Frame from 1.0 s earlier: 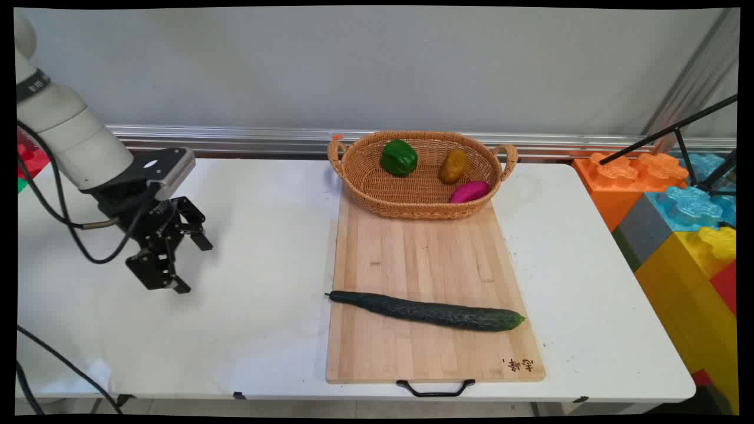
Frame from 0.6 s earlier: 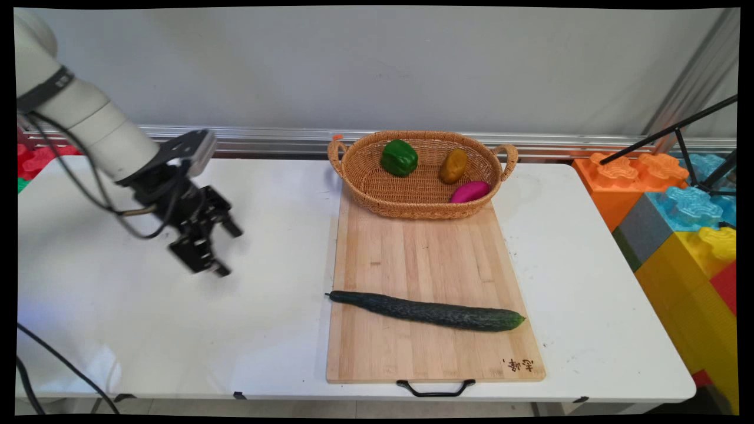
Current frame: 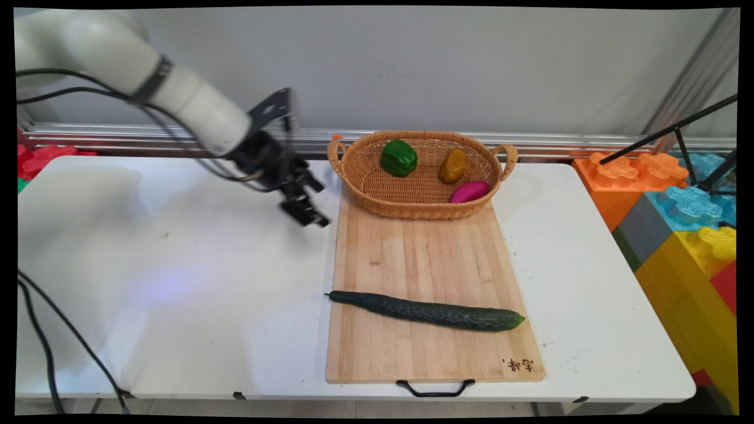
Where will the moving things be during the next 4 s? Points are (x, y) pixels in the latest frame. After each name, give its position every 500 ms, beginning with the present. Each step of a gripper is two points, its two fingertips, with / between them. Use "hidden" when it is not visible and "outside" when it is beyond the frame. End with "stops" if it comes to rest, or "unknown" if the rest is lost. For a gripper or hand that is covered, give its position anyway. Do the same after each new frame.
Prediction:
yellow-brown potato: (454, 166) (454, 166) (454, 166) (454, 166) (454, 166) (453, 166) (449, 160) (443, 146) (438, 139)
black robot gripper: (324, 224)/(320, 188) (384, 199)/(372, 171) (422, 178)/(408, 154) (439, 177)/(425, 154) (457, 176)/(442, 153) (470, 174)/(456, 154) (464, 167)/(455, 152) (457, 154)/(449, 139) (452, 144)/(444, 131)

